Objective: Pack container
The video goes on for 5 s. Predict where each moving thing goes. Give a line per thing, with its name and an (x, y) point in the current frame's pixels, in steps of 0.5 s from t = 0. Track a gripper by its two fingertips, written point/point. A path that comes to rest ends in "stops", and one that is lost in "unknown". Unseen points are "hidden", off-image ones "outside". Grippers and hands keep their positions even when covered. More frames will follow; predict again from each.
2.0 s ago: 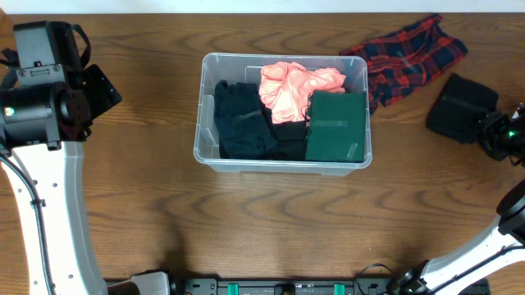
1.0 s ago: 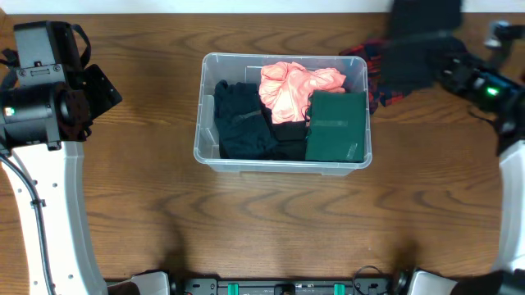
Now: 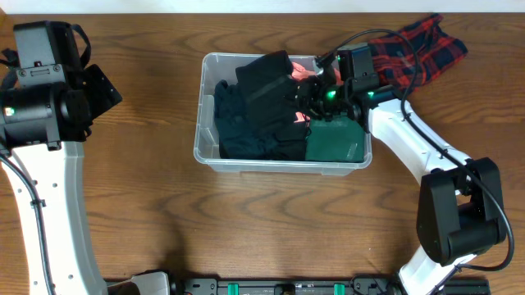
black folded garment with tape: (270, 92) (270, 92) (270, 93) (266, 93) (256, 100) (252, 113) (257, 117) (257, 117) (258, 117) (258, 119) (258, 124)
robot's right gripper: (281, 97)/(290, 103) (284, 100)/(295, 104) (288, 71)/(315, 73) (273, 94)/(279, 94) (253, 82)/(255, 83) (266, 107)/(285, 116) (325, 84)/(339, 85) (340, 116)/(340, 116) (322, 117)/(334, 116) (268, 96)/(272, 95) (268, 123)/(279, 118)

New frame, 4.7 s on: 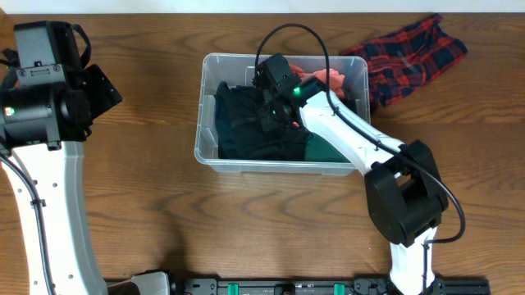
red and navy plaid garment: (405, 61) (405, 61) (405, 61) (404, 61) (400, 58) (397, 54) (396, 39) (359, 38) (314, 58) (294, 73) (284, 79)
robot's right gripper: (266, 117)/(268, 117) (269, 93)/(303, 82) (409, 42)/(443, 65) (414, 66)/(433, 95) (405, 58)/(412, 78) (405, 70)/(406, 70) (439, 4)/(440, 5) (400, 9)/(400, 9) (319, 49)/(320, 49) (331, 45)/(331, 45) (296, 34)/(297, 34)

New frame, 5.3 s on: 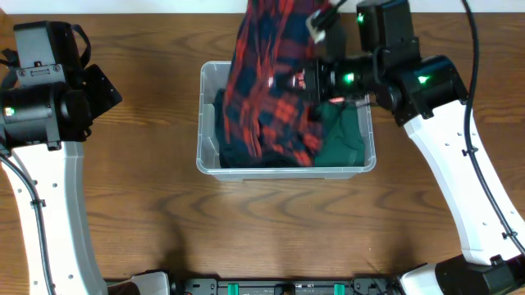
red and navy plaid garment: (277, 82) (293, 80) (278, 50) (280, 42) (282, 64) (268, 98) (268, 110) (271, 116) (271, 116) (271, 119) (270, 122)
robot's right gripper: (285, 84)/(285, 84) (296, 86)/(297, 86) (297, 4)/(298, 4) (301, 5)/(302, 5) (279, 53)/(279, 54) (267, 86)/(267, 87) (284, 115)/(284, 116) (272, 99)/(293, 134) (272, 100)/(294, 98) (318, 74)/(318, 74) (306, 112)/(306, 112)

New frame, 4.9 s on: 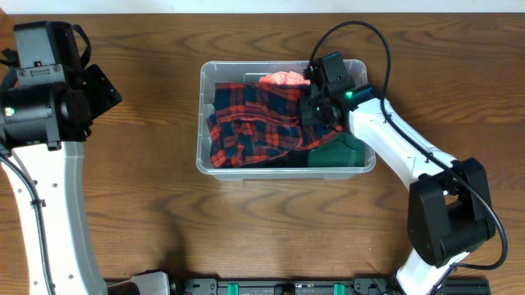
robot's right gripper: (307, 110)/(307, 110) (273, 87)/(273, 87) (234, 127)/(234, 127) (237, 113)/(248, 107) (314, 113)/(314, 113) (307, 119)/(319, 119) (354, 107)/(408, 86) (426, 193)/(490, 168) (429, 203)/(495, 186) (413, 173)/(474, 164) (385, 187)/(433, 180)

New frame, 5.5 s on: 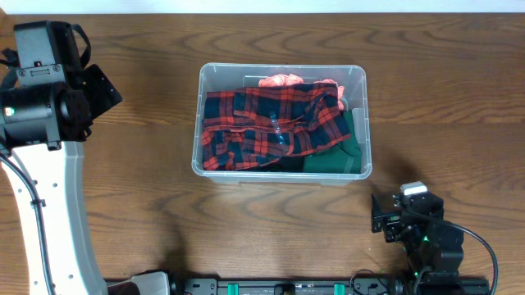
robot's left gripper: (47, 124)/(95, 94) (47, 124)/(95, 94) (47, 124)/(95, 94) (55, 121)/(104, 92) (37, 142)/(97, 113) (85, 155)/(142, 145) (111, 178)/(162, 172) (129, 182)/(174, 176) (143, 181)/(185, 177) stops

